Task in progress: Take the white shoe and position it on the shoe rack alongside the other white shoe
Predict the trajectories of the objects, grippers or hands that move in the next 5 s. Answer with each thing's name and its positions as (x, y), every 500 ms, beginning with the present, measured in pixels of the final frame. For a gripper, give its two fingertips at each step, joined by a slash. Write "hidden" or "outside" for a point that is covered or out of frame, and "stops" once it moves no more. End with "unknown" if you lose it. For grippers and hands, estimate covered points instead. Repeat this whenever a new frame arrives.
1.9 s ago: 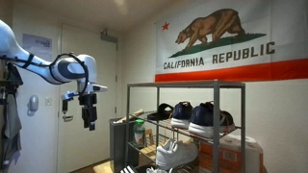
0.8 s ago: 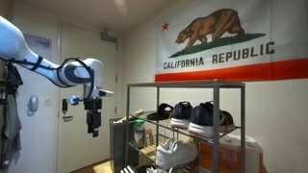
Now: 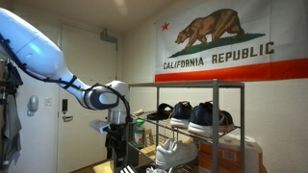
gripper: (118, 166)/(109, 158) outside/(123, 171) outside outside outside outside outside outside outside outside outside

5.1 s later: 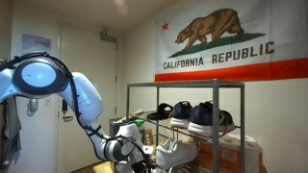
white sneaker: (157, 171) (157, 171) (155, 171) (149, 171) (142, 171) (136, 169) (129, 167) (123, 163) (124, 155) (125, 147) (132, 140)
gripper: outside outside outside outside outside outside (125, 168)/(124, 167) (119, 162)/(118, 161) (120, 151)/(119, 151) (124, 141)/(123, 141) (129, 135)/(128, 135)

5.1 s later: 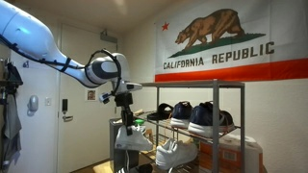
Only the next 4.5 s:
white sneaker: (133, 139) (141, 142) (147, 145) (152, 146) (154, 148) stops
gripper: (130, 135)/(129, 134) (140, 137)/(140, 137) (147, 143)/(146, 142) (151, 143)/(151, 143) (155, 146)/(154, 145) (155, 146)/(152, 142) (154, 147)/(150, 142) (148, 143)/(144, 140) (143, 137)/(138, 136) (139, 139)/(131, 136)

